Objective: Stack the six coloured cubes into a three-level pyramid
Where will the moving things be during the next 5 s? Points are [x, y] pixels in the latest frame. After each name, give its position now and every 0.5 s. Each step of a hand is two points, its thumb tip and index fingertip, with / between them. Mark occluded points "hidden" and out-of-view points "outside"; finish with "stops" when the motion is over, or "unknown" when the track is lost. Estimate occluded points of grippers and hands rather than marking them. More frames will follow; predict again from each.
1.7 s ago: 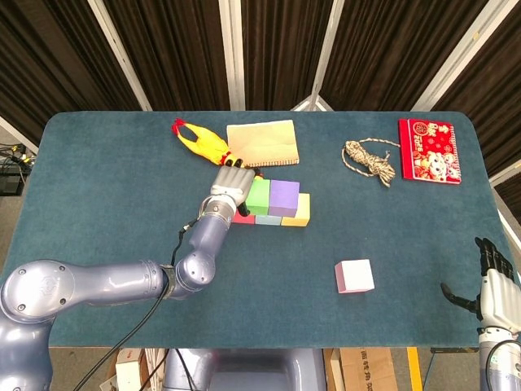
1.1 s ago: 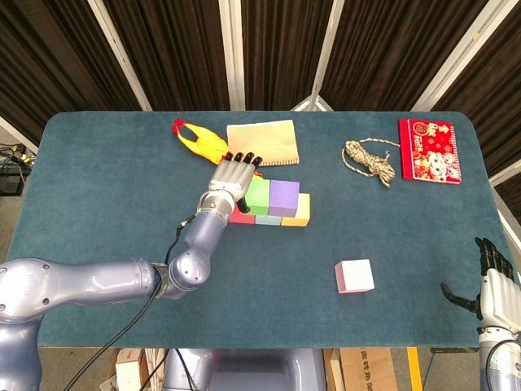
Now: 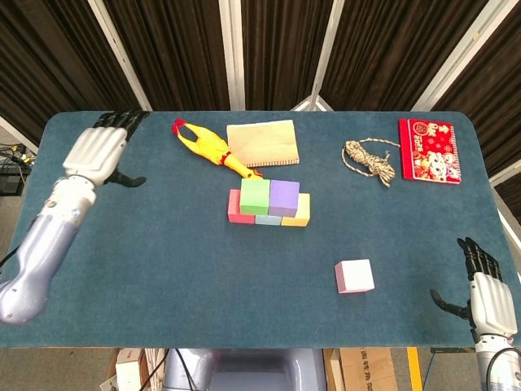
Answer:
pink cube: [354, 276] [354, 276] [354, 276] [354, 276] [354, 276] [354, 276] [354, 276] [354, 276] [353, 275] [362, 262] [368, 210]
left robot hand: [145, 179]/[149, 113] [99, 224]/[103, 159] [73, 252]/[72, 187] [65, 262]/[58, 198] [64, 265]/[51, 203] [60, 267]/[44, 209] [52, 267]/[33, 210] [49, 265]/[28, 209] [47, 263]/[28, 209] [44, 265]/[25, 211] [37, 258]/[16, 205]
right robot hand: [431, 290]/[458, 239] [402, 304]/[408, 248] [371, 307]/[362, 253] [358, 300]/[345, 250] [360, 296]/[347, 251] [358, 294]/[346, 254] [359, 292]/[348, 257] [360, 292]/[351, 259] [358, 290]/[351, 258] [368, 279]/[361, 243] [373, 229]/[371, 187]

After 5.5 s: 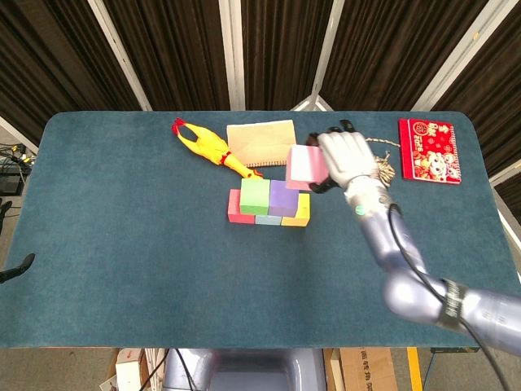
pink cube: [307, 168] [272, 178] [267, 182] [267, 179] [265, 183] [265, 184] [267, 185] stops
right robot hand: [311, 186]/[309, 141] [277, 193]/[270, 152] [273, 197]/[265, 156] [272, 194]/[265, 153] [269, 198]/[262, 158] [269, 199]/[263, 160] [271, 199]/[265, 159] stops

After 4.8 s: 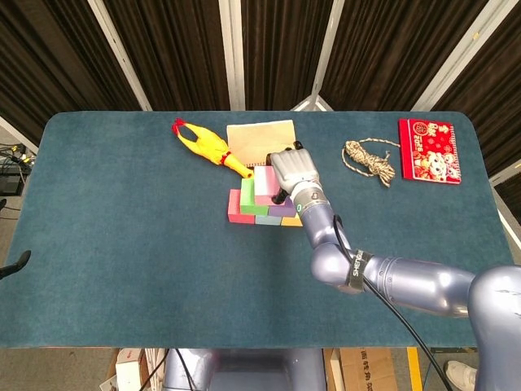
left robot hand: [29, 251]/[6, 200] [30, 251]/[6, 200] [30, 251]/[6, 200] [30, 251]/[6, 200] [30, 251]/[7, 200] [30, 251]/[6, 200] [29, 250]/[5, 199] [31, 250]/[6, 198] [37, 254]/[15, 202] [38, 259]/[17, 207] [38, 264]/[16, 210]
right robot hand: [274, 199]/[268, 160] [274, 199]/[269, 160] [274, 199]/[269, 161] [275, 200]/[269, 161] [275, 199]/[269, 160] [275, 199]/[269, 160] [276, 202]/[270, 159] [286, 206]/[279, 158] [329, 211]/[326, 154] [381, 252]/[388, 197] [423, 291]/[438, 240]

